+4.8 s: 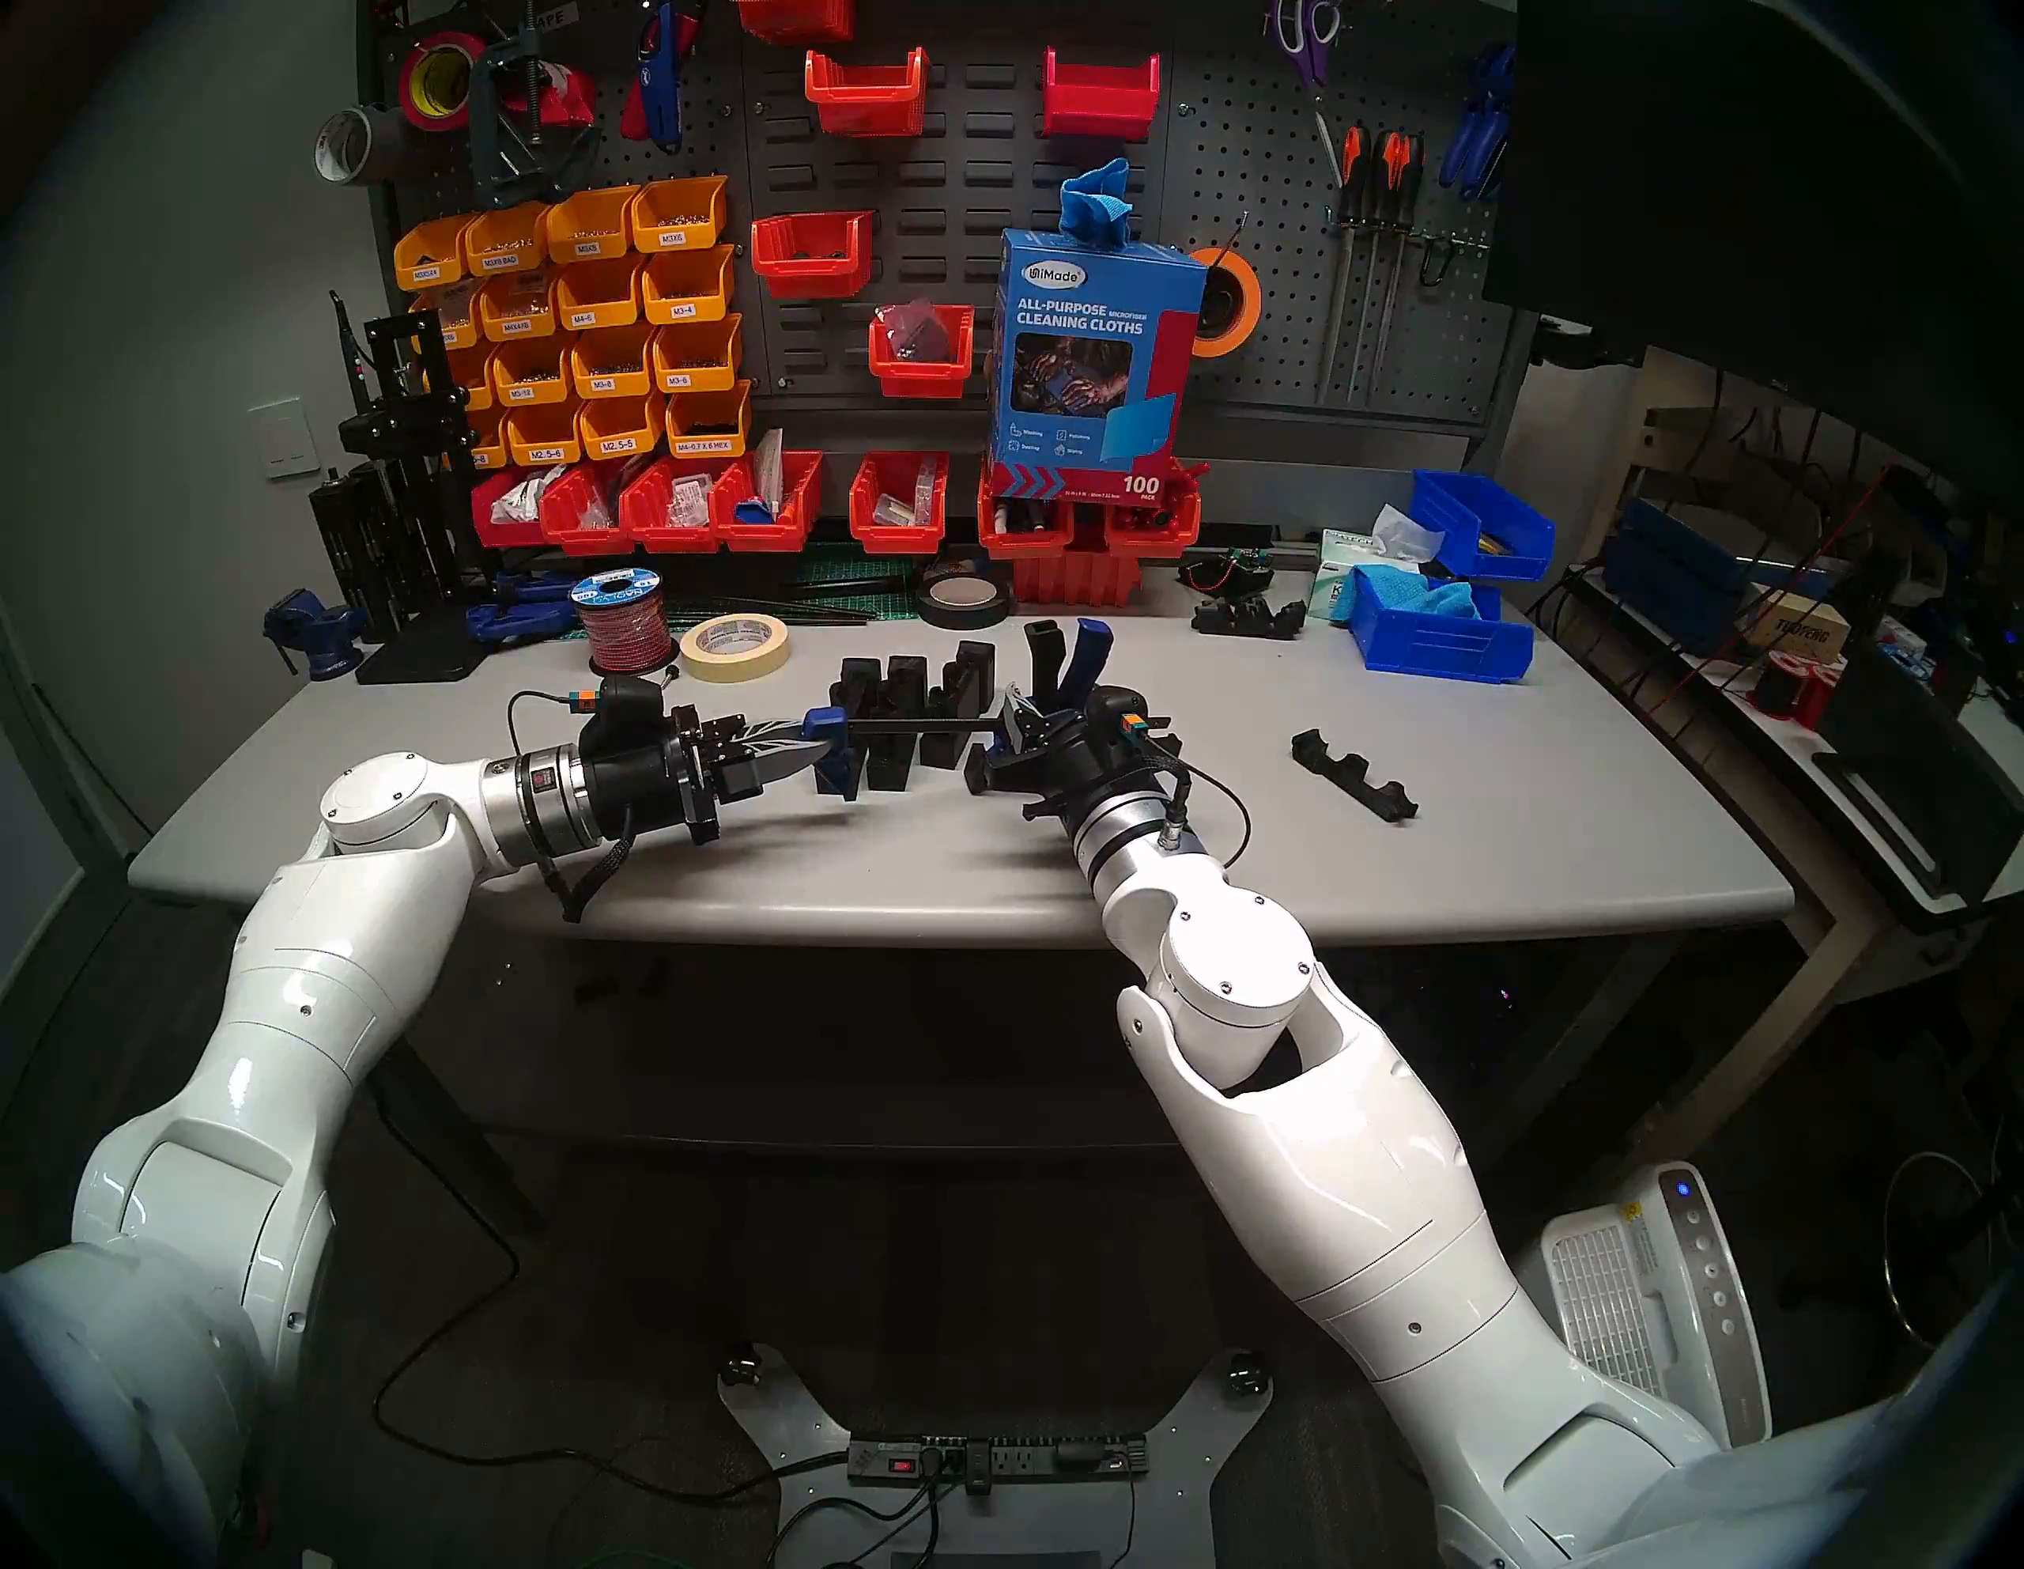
blue and black bar clamp: (993, 721) (997, 721) (1001, 721) (1002, 721) (1002, 721) (997, 714) (990, 702) (986, 686) (983, 671) (980, 655) (969, 646)
robot's left gripper: (772, 741)/(773, 746) (771, 739)/(773, 744) (772, 738)/(773, 743) (771, 737)/(773, 742) (771, 736)/(772, 741) (762, 724)/(763, 729) (752, 708)/(754, 713) (748, 694)/(750, 698) (745, 681)/(747, 685) (742, 667)/(743, 671) (727, 650)/(728, 653)
robot's right gripper: (1081, 710)/(1036, 714) (1090, 710)/(1045, 714) (1097, 712)/(1052, 715) (1103, 712)/(1058, 716) (1104, 712)/(1060, 715) (1099, 705)/(1056, 709) (1094, 690)/(1053, 694) (1092, 675)/(1051, 679) (1091, 662)/(1050, 666) (1092, 648)/(1050, 652) (1082, 640)/(1042, 644)

